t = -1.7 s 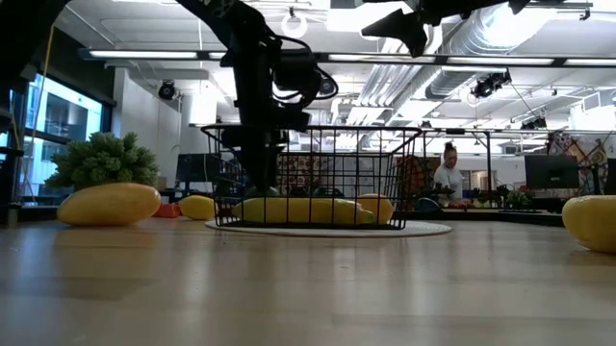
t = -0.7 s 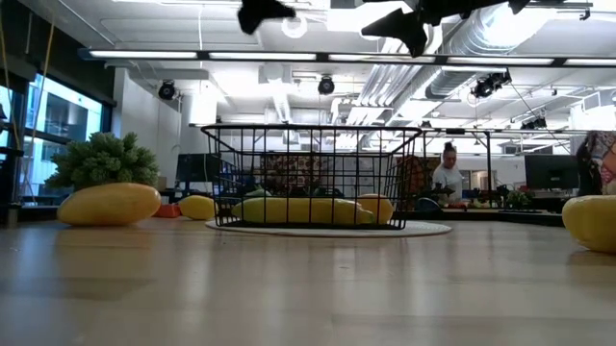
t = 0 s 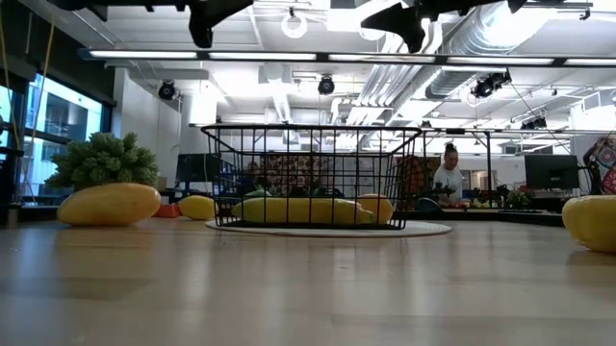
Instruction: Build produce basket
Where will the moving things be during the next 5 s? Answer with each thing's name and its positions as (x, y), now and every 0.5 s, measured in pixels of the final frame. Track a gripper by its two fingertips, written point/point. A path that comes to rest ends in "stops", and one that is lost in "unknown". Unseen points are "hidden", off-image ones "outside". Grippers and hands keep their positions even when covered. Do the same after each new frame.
robot's left gripper: outside (253, 1)/outside (253, 2)/outside (253, 7)/outside (253, 7)/outside (253, 13)/outside stops
robot's right gripper: outside/(360, 23) outside/(362, 30) (505, 17)/(539, 64) (555, 167)/outside (564, 244)/outside (581, 250)/outside (530, 158)/(556, 175) outside outside outside outside

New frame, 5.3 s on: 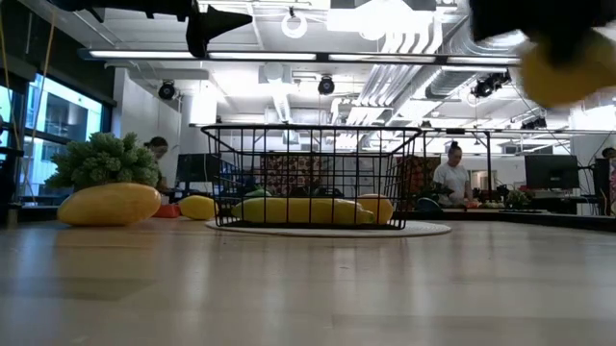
yellow mango: (572, 69) (354, 8) (350, 4) (343, 2) (288, 93) (273, 169) (271, 171) (268, 175) (261, 192) (255, 202) (252, 206)
robot's left gripper: (252, 17)/outside outside outside stops
robot's right gripper: (551, 73)/(547, 104) outside/(339, 18) outside outside/(330, 4) (270, 93)/(281, 104) (257, 166)/(272, 177) (255, 170)/(271, 180) (251, 168)/(267, 179) (241, 187)/(264, 200) (241, 172)/(268, 188) (307, 99)/(323, 110)

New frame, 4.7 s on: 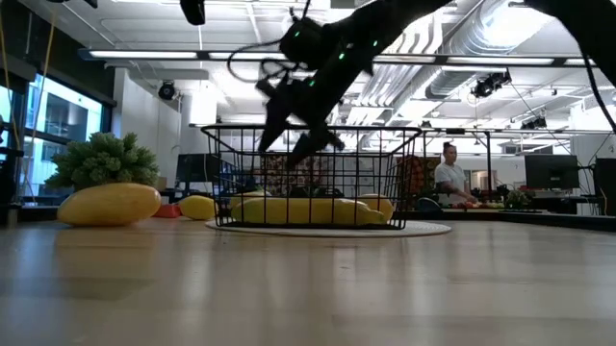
robot's left gripper: outside outside outside outside outside (182, 6)/outside outside outside outside outside outside
robot's right gripper: (260, 150)/(285, 164) (325, 78)/(340, 96) outside/(382, 37) outside/(382, 22) outside/(381, 10) outside/(382, 17) outside/(383, 26) outside/(383, 29) (383, 4)/(384, 33) stops

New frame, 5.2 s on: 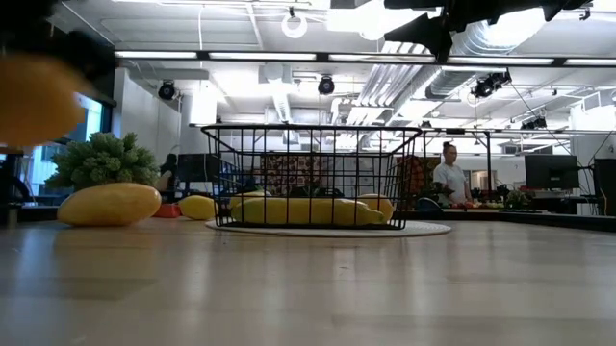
orange mango: (23, 100) hidden (206, 0) (208, 0) (234, 5) (288, 74) (318, 142) (307, 174) (305, 181) stops
robot's left gripper: (50, 138)/outside outside outside outside (242, 11)/outside (310, 87)/(320, 78) (304, 161)/(311, 165) (302, 189)/(307, 192) (303, 189)/(309, 193) (296, 146)/(301, 142) (287, 12)/outside
robot's right gripper: (384, 8)/(385, 37) (383, 2)/(384, 33) outside/(381, 8) outside/(381, 9) outside/(379, 8) outside/(379, 1) outside/(379, 2) outside/(379, 7) outside/(377, 12) stops

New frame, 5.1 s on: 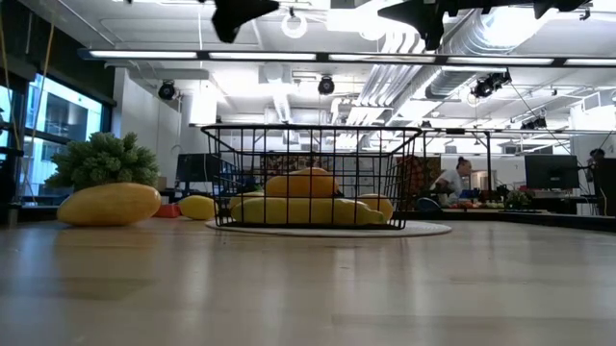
robot's left gripper: (278, 4)/outside (243, 24)/outside (244, 19)/outside (244, 18)/outside (217, 59)/(221, 28) (87, 161)/(108, 153) (83, 186)/(102, 194) (95, 203)/(112, 219) (103, 207)/(117, 219) (105, 208)/(114, 217) (107, 130)/(96, 102)
robot's right gripper: outside/(377, 13) outside/(377, 12) outside/(377, 11) outside/(377, 11) outside/(377, 16) outside/(379, 24) stops

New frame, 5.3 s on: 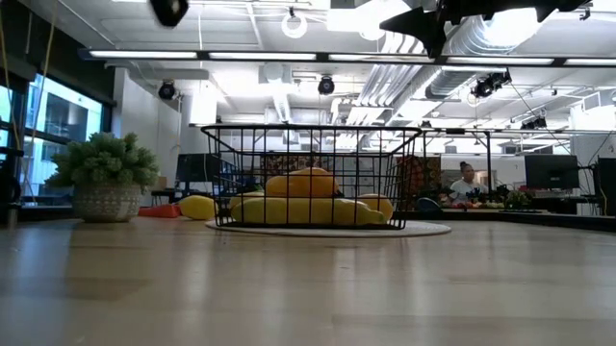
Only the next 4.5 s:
golden yellow mango: hidden hidden hidden hidden (299, 78) (316, 146) (320, 166) (324, 179) (324, 185) (323, 185)
robot's left gripper: outside outside outside outside (296, 101)/(302, 91) (308, 159)/(313, 155) (306, 174)/(311, 173) (310, 176)/(317, 172) (305, 142)/(312, 133) outside
robot's right gripper: outside/(378, 25) outside/(377, 13) outside/(377, 10) outside/(377, 1) stops

